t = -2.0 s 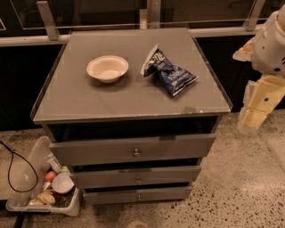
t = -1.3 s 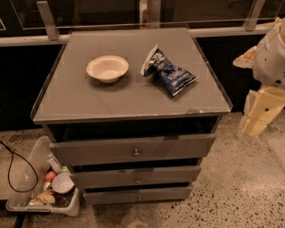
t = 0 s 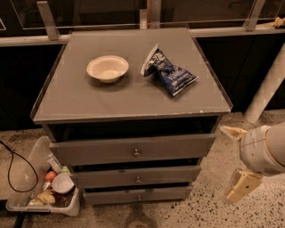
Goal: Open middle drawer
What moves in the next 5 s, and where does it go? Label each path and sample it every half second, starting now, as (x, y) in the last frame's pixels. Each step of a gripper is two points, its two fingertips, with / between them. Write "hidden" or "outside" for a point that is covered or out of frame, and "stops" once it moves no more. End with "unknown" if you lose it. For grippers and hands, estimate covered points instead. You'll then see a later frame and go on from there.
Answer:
robot gripper: (220, 129)/(228, 202) (213, 138)/(220, 208) (202, 150)/(207, 215) (194, 158)/(195, 219) (189, 161)/(189, 220) (184, 163)/(184, 220) (179, 165)/(177, 216) (181, 162)/(175, 209) (186, 159)/(175, 201) (184, 159)/(173, 198) (181, 159)/(172, 199)

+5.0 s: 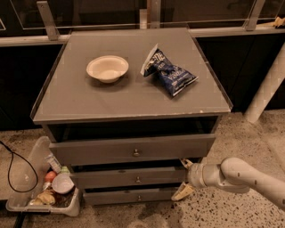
gray drawer with metal knob: (136, 174) (136, 174) (136, 174) (136, 174) (136, 174) (136, 175) (136, 176) (136, 177) (136, 177) stops
robot gripper: (181, 159)/(172, 199) (178, 159)/(171, 200) (177, 160)/(169, 200) (175, 160)/(168, 196) (172, 160)/(166, 186) (171, 163)/(168, 179) (171, 165)/(168, 178) (171, 166)/(169, 179) (171, 167)/(169, 179) (170, 167)/(169, 182) (170, 169)/(168, 192)

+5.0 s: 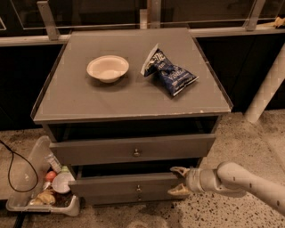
gray drawer with metal knob: (136, 179) (136, 181) (136, 183) (136, 185) (136, 186) stops
robot gripper: (170, 169)/(168, 192) (172, 174)/(171, 192) (174, 179)/(174, 193) (176, 183)/(176, 193) (176, 184)/(176, 194) (176, 186)/(177, 195) (175, 187)/(176, 195) (176, 183)/(179, 212) (180, 172)/(181, 222) (178, 178)/(179, 214) (176, 183)/(177, 206)

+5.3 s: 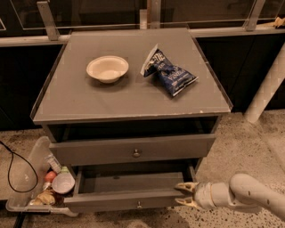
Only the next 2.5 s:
gray drawer with metal knob: (136, 188) (136, 193) (136, 195) stops
robot gripper: (175, 187)/(175, 200) (176, 198)/(177, 208) (178, 203)/(179, 212) (179, 203)/(180, 216) (179, 202)/(181, 222) (179, 201)/(181, 226)

